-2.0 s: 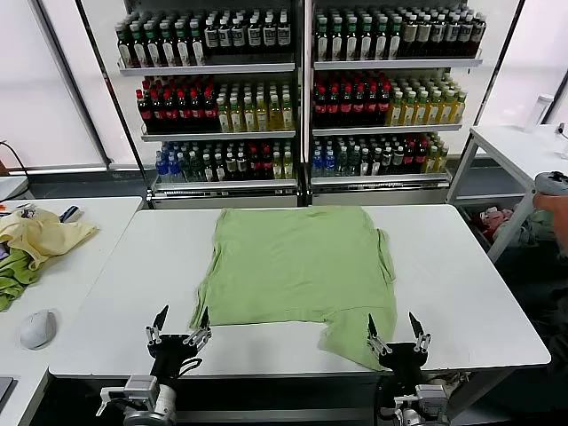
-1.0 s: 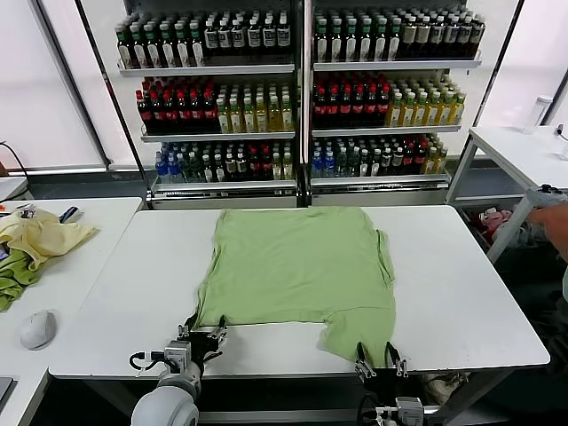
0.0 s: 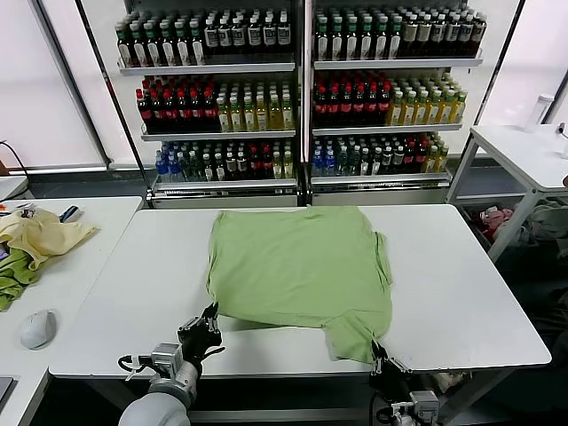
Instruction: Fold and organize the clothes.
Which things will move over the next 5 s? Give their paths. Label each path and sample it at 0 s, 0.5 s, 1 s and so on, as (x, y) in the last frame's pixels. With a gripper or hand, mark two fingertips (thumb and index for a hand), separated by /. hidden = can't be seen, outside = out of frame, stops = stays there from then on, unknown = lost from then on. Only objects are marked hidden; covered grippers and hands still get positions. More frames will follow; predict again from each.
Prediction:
green shirt: (301, 273) (300, 262) (299, 256) (297, 251) (297, 251) (297, 251) (297, 251) (297, 251) (297, 252) (298, 257) (303, 273)
hand on the left: outside (566, 164)/(532, 175) (565, 162)/(529, 173) (564, 161)/(526, 172) (564, 170)/(525, 180) (562, 159)/(517, 182) (548, 151)/(514, 181) (540, 154)/(514, 188) (548, 158)/(517, 190) (560, 160)/(525, 193) outside
hand on the right: outside outside outside outside outside outside outside (531, 159)/(522, 155) outside outside (535, 173)/(528, 166)
robot's left gripper: (217, 308)/(219, 308) (218, 287)/(221, 287) (216, 272)/(219, 272) (218, 263)/(220, 264) (213, 263)/(224, 266) (193, 274)/(224, 282) (201, 274)/(233, 277) (212, 274)/(231, 275) (220, 279)/(223, 279) (217, 284)/(218, 284) (212, 305)/(214, 305)
robot's right gripper: (375, 339)/(372, 339) (382, 294)/(379, 294) (377, 266)/(374, 266) (368, 254)/(366, 254) (375, 255)/(360, 259) (400, 268)/(368, 274) (401, 279)/(370, 282) (382, 281)/(366, 282) (375, 282)/(372, 282) (382, 289)/(379, 290) (395, 307)/(392, 308)

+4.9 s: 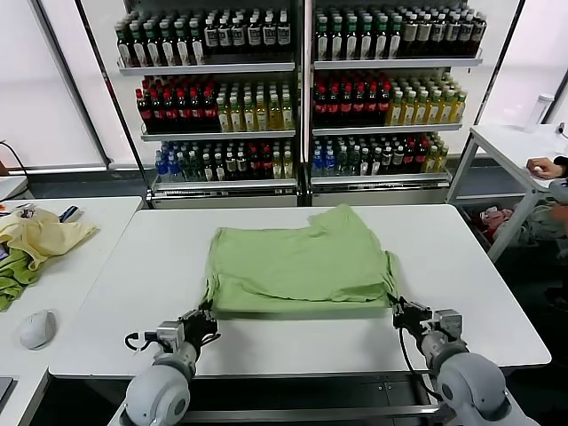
green shirt: (303, 268) (304, 293) (304, 297) (304, 302) (304, 302) (304, 302) (303, 301) (301, 299) (300, 298) (300, 299) (300, 306)
hand on the left: outside outside outside (552, 131)/(511, 161) (523, 135)/(491, 162) (517, 143)/(489, 172) (515, 148)/(490, 179) (528, 143)/(502, 175) (541, 136)/(512, 169) (550, 142)/(518, 175) (558, 152)/(524, 185)
robot's left gripper: (212, 298)/(214, 298) (206, 330)/(208, 330) (191, 333)/(207, 334) (182, 298)/(216, 299) (194, 262)/(226, 262) (198, 252)/(227, 252) (202, 257)/(227, 256) (212, 262)/(219, 262) (218, 260)/(220, 260) (211, 257)/(213, 257) (211, 273)/(213, 273)
robot's right gripper: (393, 301)/(389, 302) (401, 327)/(395, 329) (414, 303)/(385, 310) (400, 263)/(366, 268) (379, 234)/(349, 238) (369, 230)/(341, 233) (362, 239)/(342, 241) (354, 243)/(350, 244) (354, 233)/(352, 233) (362, 230)/(359, 231) (371, 256)/(368, 256)

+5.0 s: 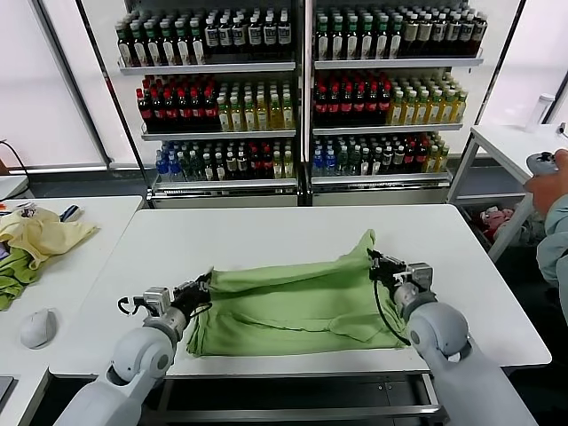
green shirt: (300, 306) (297, 315) (297, 315) (297, 315) (290, 314) (238, 309) (214, 305) (236, 305) (247, 305) stops
hand on the left: (558, 152)/(524, 185) (566, 157)/(528, 185) (561, 171)/(520, 199) (555, 184)/(525, 216) (535, 173)/(511, 209) (548, 137)/(515, 177) (556, 115)/(517, 157) outside outside (552, 153)/(516, 179) (541, 164)/(507, 190)
robot's left gripper: (211, 273)/(213, 273) (214, 291)/(216, 291) (195, 288)/(216, 290) (186, 307)/(219, 307) (193, 311)/(207, 310) (154, 299)/(157, 298) (124, 266)/(127, 265) (198, 261)/(200, 261) (253, 270)/(256, 269) (266, 275)/(286, 272) (196, 280)/(227, 274)
robot's right gripper: (371, 256)/(368, 256) (375, 284)/(371, 285) (386, 292)/(362, 295) (393, 294)/(360, 298) (393, 292)/(360, 295) (391, 286)/(358, 290) (391, 284)/(358, 288) (392, 282)/(359, 286) stops

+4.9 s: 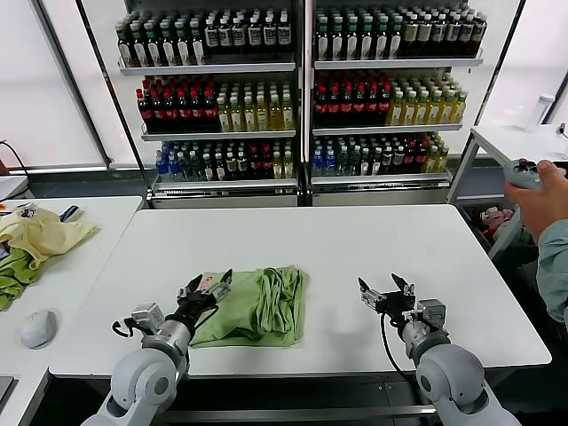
green shirt: (248, 308) (248, 308) (249, 308) (246, 306) (192, 294) (127, 277) (164, 274) (218, 282) (238, 286) stops
hand on the left: (542, 162)/(506, 187) (535, 170)/(512, 202) (526, 179)/(516, 213) (506, 179)/(508, 211) (514, 136)/(508, 171) (537, 81)/(515, 122) outside outside outside (566, 169)/(535, 175) (566, 173)/(536, 178)
robot's left gripper: (208, 278)/(238, 272) (190, 294)/(222, 291) (198, 304)/(223, 300) (213, 304)/(218, 301) (181, 282)/(183, 281) (98, 240)/(99, 238) (184, 255)/(187, 255) (262, 265)/(268, 266) (268, 259)/(294, 261) (188, 272)/(223, 269) (154, 289)/(192, 284)
robot's right gripper: (391, 279)/(358, 283) (395, 279)/(361, 283) (399, 275)/(364, 280) (399, 274)/(364, 279) (400, 273)/(366, 277) (398, 271)/(364, 275) (405, 272)/(370, 275) (413, 271)/(377, 274) (392, 270)/(357, 273) (322, 273)/(289, 278) (291, 278)/(264, 281)

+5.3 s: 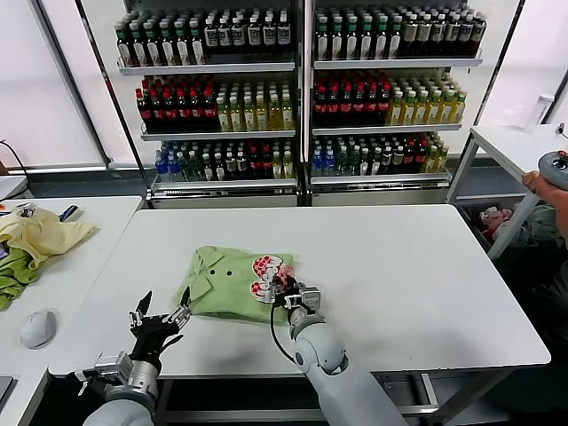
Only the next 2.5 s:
green shirt: (238, 284) (260, 280) (286, 272) (302, 268) stops
robot's left gripper: (152, 293)/(190, 288) (152, 298)/(190, 292) (158, 299)/(196, 294) (168, 296)/(207, 293) (180, 294)/(220, 294) (180, 295)/(222, 295)
robot's right gripper: (288, 280)/(272, 282) (302, 271)/(300, 272) (339, 252)/(336, 253) (368, 244)/(348, 249) (407, 271)/(370, 278) (423, 281)/(383, 287)

